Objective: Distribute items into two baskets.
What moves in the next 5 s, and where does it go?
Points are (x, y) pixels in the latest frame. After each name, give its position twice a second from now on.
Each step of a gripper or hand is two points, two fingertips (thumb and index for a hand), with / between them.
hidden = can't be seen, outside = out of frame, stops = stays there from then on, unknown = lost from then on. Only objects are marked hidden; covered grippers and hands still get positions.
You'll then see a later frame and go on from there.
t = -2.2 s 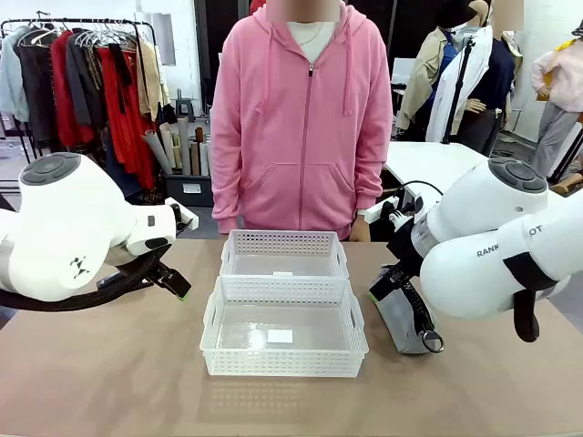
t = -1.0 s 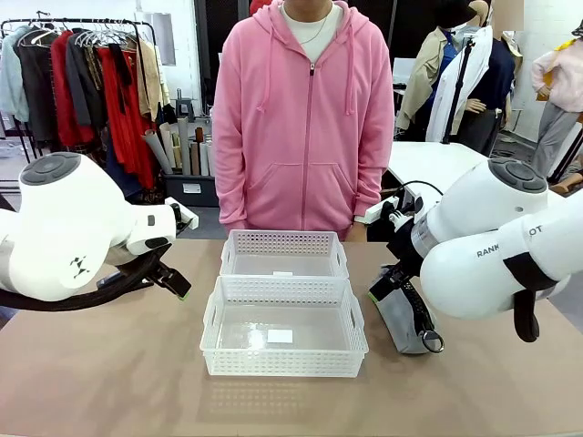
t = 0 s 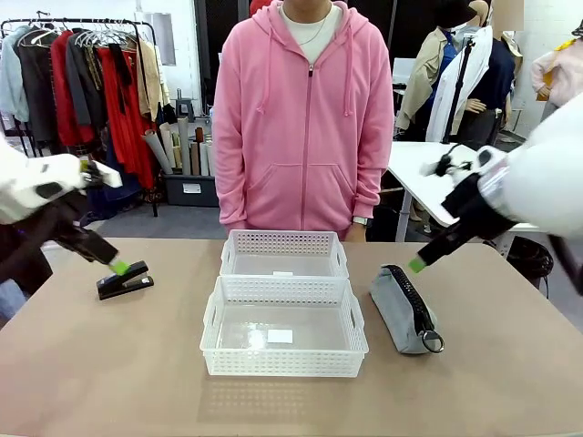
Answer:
hand on the right: (345, 249)/(353, 260) (347, 245)/(354, 256) (344, 208)/(348, 220) (354, 196)/(370, 213) (361, 218)/(390, 239) (357, 225)/(389, 244) (356, 221)/(388, 240) (359, 223)/(391, 243) (359, 224)/(389, 245) (356, 224)/(384, 245) (355, 223)/(384, 244)
robot's left gripper: (116, 269)/(91, 257) (39, 245)/(16, 235) outside outside outside outside stops
robot's right gripper: (444, 249)/(418, 264) (503, 224)/(483, 234) (566, 225)/(554, 235) outside outside outside outside outside (545, 239)/(517, 236) (503, 240)/(467, 231) (476, 248)/(440, 243)

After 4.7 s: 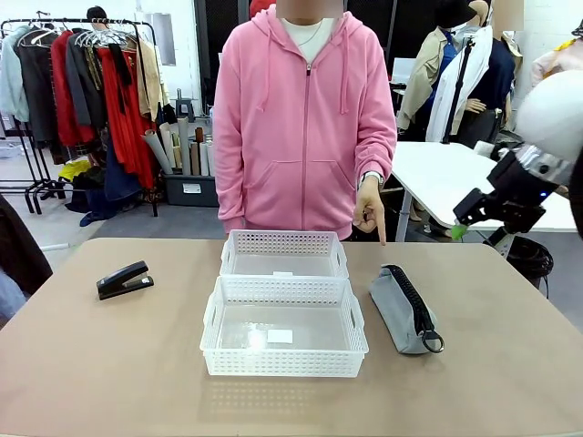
grey zippered pencil pouch: (404, 309) (404, 309) (404, 309) (404, 309) (404, 309) (404, 309) (407, 308) (409, 308) (412, 304) (417, 297) (434, 268)
hand on the right: (355, 223)/(383, 245) (355, 222)/(384, 243) (355, 223)/(383, 245) (354, 225)/(381, 246) (354, 226)/(380, 247) (353, 227)/(380, 247) (350, 225)/(365, 244) (347, 241)/(354, 254) (343, 246)/(350, 258) stops
robot's right gripper: (490, 243)/(453, 236) (465, 252)/(429, 249) (438, 267)/(404, 265) (429, 278)/(394, 277) (425, 296)/(390, 296) (431, 302)/(395, 303) (422, 304)/(400, 306) (408, 307)/(404, 307) (408, 307)/(406, 307) (411, 300)/(409, 301) (429, 264)/(428, 265)

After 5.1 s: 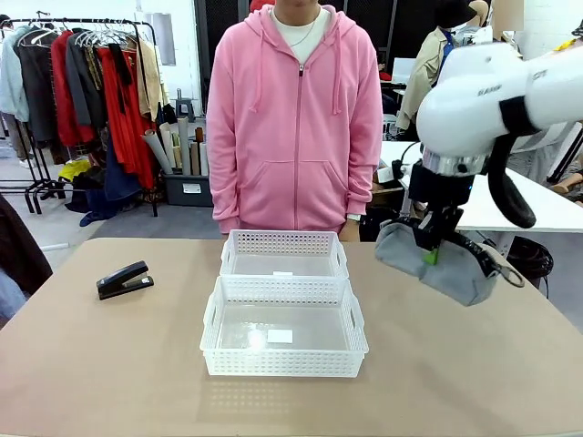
grey zippered pencil pouch: (438, 261) (473, 245) (504, 246) (504, 247) (504, 247) (504, 247) (504, 247) (498, 254) (489, 265) (465, 277) (438, 287)
hand on the left: outside outside outside outside (297, 180)/(296, 189) (299, 201)/(288, 215) (296, 207)/(282, 221) (293, 206)/(281, 219) (293, 207)/(281, 221) (295, 212)/(282, 226) (297, 216)/(282, 231)
robot's right gripper: (433, 259)/(431, 260) (461, 246)/(459, 247) (496, 249)/(494, 250) (496, 249)/(495, 251) (496, 249)/(495, 251) (496, 249)/(495, 251) (496, 249)/(495, 251) (495, 250)/(494, 251) (482, 266)/(480, 267) (456, 283)/(455, 285) (429, 289)/(428, 290)

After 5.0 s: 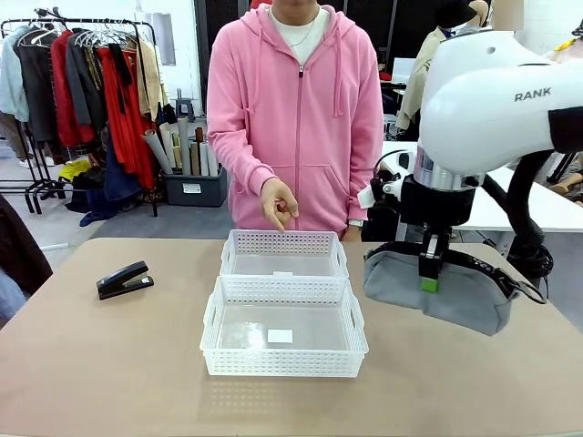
grey zippered pencil pouch: (438, 287) (416, 291) (398, 290) (437, 297) (472, 302) (492, 305) stops
hand on the left: (297, 216)/(282, 231) (299, 217)/(284, 232) (304, 206)/(292, 213) (327, 138)/(309, 117) (342, 84)/(319, 41) (332, 86)/(312, 46) (331, 98)/(313, 65) (312, 146)/(296, 141) (297, 186)/(281, 205) (291, 199)/(274, 225) (289, 198)/(273, 222)
robot's right gripper: (429, 289)/(428, 290) (408, 295)/(408, 297) (392, 295)/(393, 297) (383, 295)/(383, 297) (471, 307)/(471, 309) (479, 307)/(480, 309) stops

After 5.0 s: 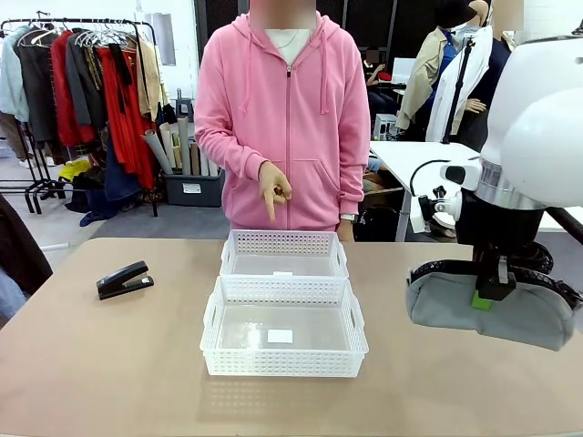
grey zippered pencil pouch: (491, 304) (454, 261) (413, 244) (373, 226) (343, 226) (318, 224) (304, 234) (295, 247) (292, 258) (292, 261) (289, 261)
hand on the left: (289, 198)/(273, 222) (289, 198)/(274, 221) (293, 198)/(277, 223) (297, 198)/(280, 224) (297, 195)/(280, 218) (295, 192)/(277, 217) (293, 193)/(276, 217) (291, 193)/(275, 217) outside (256, 235)/(248, 248) outside
robot's right gripper: (478, 305)/(478, 307) (445, 263)/(445, 265) (402, 236)/(403, 238) (369, 227)/(369, 229) (339, 227)/(339, 229) (316, 225)/(316, 226) (299, 231)/(298, 232) (295, 247)/(295, 248) (292, 261)/(292, 262) (292, 260)/(292, 261) (289, 254)/(289, 261)

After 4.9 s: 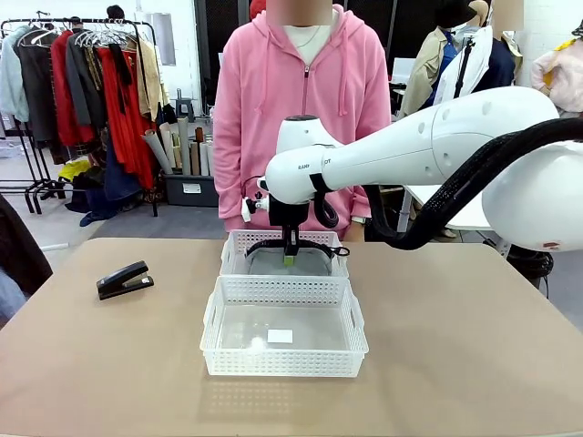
robot's right gripper: (289, 256)/(289, 261) (289, 240)/(290, 255) (288, 229)/(288, 250) (289, 230)/(288, 251) (289, 230)/(289, 251) (290, 227)/(289, 248) (307, 216)/(301, 242) (395, 207)/(391, 233) (434, 224)/(435, 252) (486, 238)/(485, 267) (537, 239)/(535, 261)

